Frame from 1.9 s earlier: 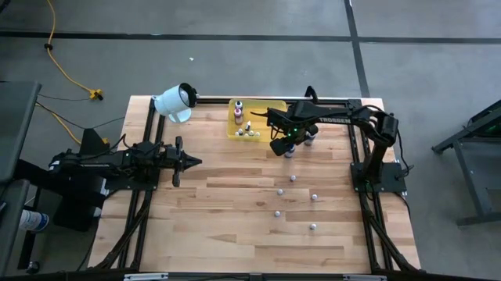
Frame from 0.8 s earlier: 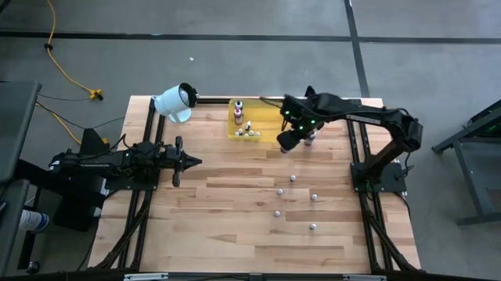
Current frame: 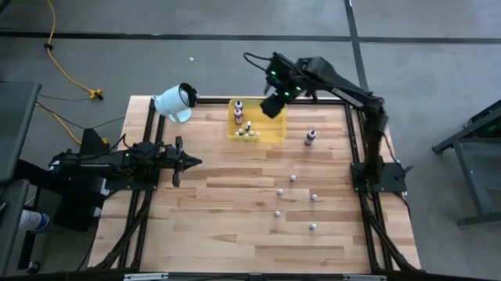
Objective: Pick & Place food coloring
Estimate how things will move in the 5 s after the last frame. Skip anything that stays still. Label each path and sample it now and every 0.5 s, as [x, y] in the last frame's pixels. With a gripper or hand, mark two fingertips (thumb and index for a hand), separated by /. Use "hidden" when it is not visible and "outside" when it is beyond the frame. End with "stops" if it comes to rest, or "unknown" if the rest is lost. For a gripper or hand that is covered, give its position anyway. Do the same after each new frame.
human hand: outside [264, 276]/[275, 279] [269, 253]/[275, 252] [276, 238]/[281, 237] [276, 235]/[282, 235] [277, 236]/[283, 236] [289, 247]/[294, 247] [312, 270]/[319, 270] [326, 279]/[333, 279] outside [315, 279]/[323, 279]
robot's right gripper: [273, 106]/[277, 103] [272, 114]/[275, 110] [274, 111]/[277, 108] [278, 106]/[282, 104] [278, 108]/[283, 105] [275, 106]/[282, 101] [279, 94]/[288, 87] [307, 109]/[316, 100] [312, 133]/[321, 126] [309, 138]/[318, 131] [309, 138]/[316, 132]

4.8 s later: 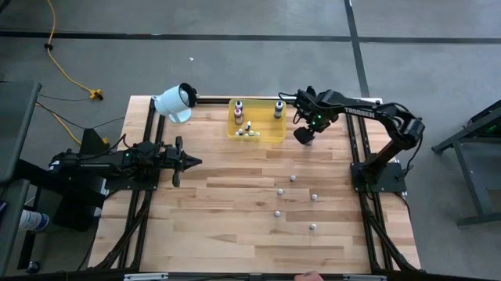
purple food coloring bottle: [310, 138] [310, 138] hidden hidden hidden [276, 119] [274, 118] [267, 112] [266, 108] stops
human hand: [315, 279]/[323, 279] [315, 279]/[323, 279] outside outside [272, 276]/[279, 274] [267, 268]/[274, 266] [263, 259]/[270, 258] [263, 254]/[269, 253] [264, 247]/[270, 246] stops
robot's right gripper: [307, 138]/[316, 131] [310, 137]/[315, 133] [315, 129]/[319, 125] [310, 115]/[314, 111] [286, 114]/[290, 109] [277, 119]/[280, 115] [278, 115]/[281, 111] [264, 110]/[267, 107] [267, 109]/[271, 106] [266, 109]/[271, 105] [265, 106]/[271, 100]

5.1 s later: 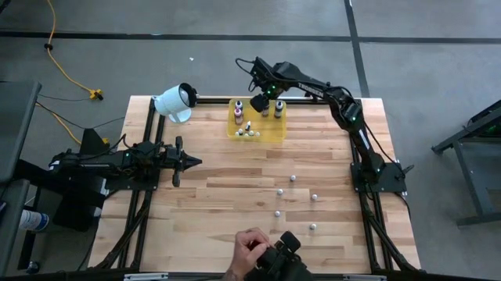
human hand: [265, 245]/[271, 245] [275, 261]/[280, 258] outside outside outside outside outside outside outside outside outside
robot's right gripper: [264, 103]/[270, 97] [268, 98]/[275, 90] [287, 128]/[291, 118] [317, 157]/[318, 147] [335, 174]/[333, 163] [338, 191]/[333, 180] [328, 201]/[325, 190] [317, 201]/[319, 191] [313, 199]/[320, 192] stops

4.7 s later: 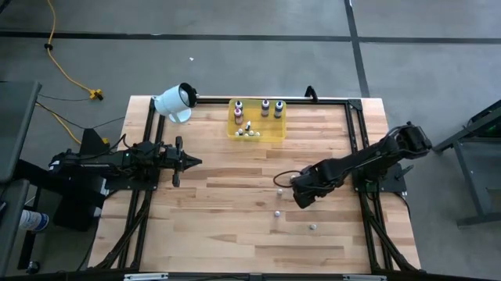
robot's right gripper: [311, 199]/[320, 194] [310, 198]/[319, 194] [313, 198]/[317, 195] [312, 200]/[315, 198] [301, 196]/[303, 194] [290, 155]/[291, 153] [283, 129]/[285, 127] [274, 130]/[276, 128] [278, 135]/[279, 132] stops

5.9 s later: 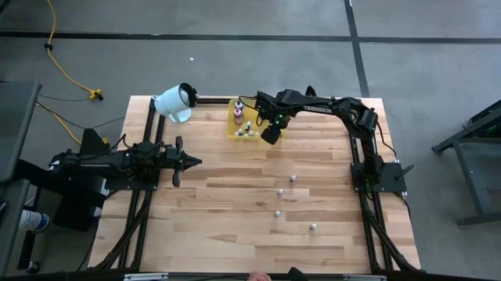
robot's right gripper: [274, 133]/[278, 128] [280, 135]/[284, 129] [296, 155]/[296, 147] [302, 179]/[299, 171] [295, 183]/[293, 175] [294, 181]/[292, 175] [293, 180]/[292, 176] [289, 175]/[289, 172] [282, 149]/[282, 146] [271, 129]/[272, 127] [268, 131]/[269, 129]

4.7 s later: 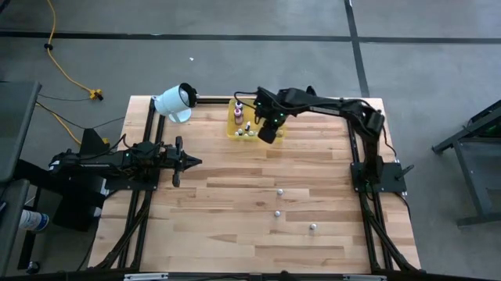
robot's right gripper: [268, 128]/[269, 126] [271, 132]/[272, 130] [271, 133]/[273, 130] [270, 134]/[273, 129] [273, 131]/[276, 125] [279, 150]/[279, 143] [286, 164]/[284, 157] [302, 177]/[299, 169] [323, 192]/[323, 183] [326, 218]/[331, 211] [316, 220]/[322, 215]

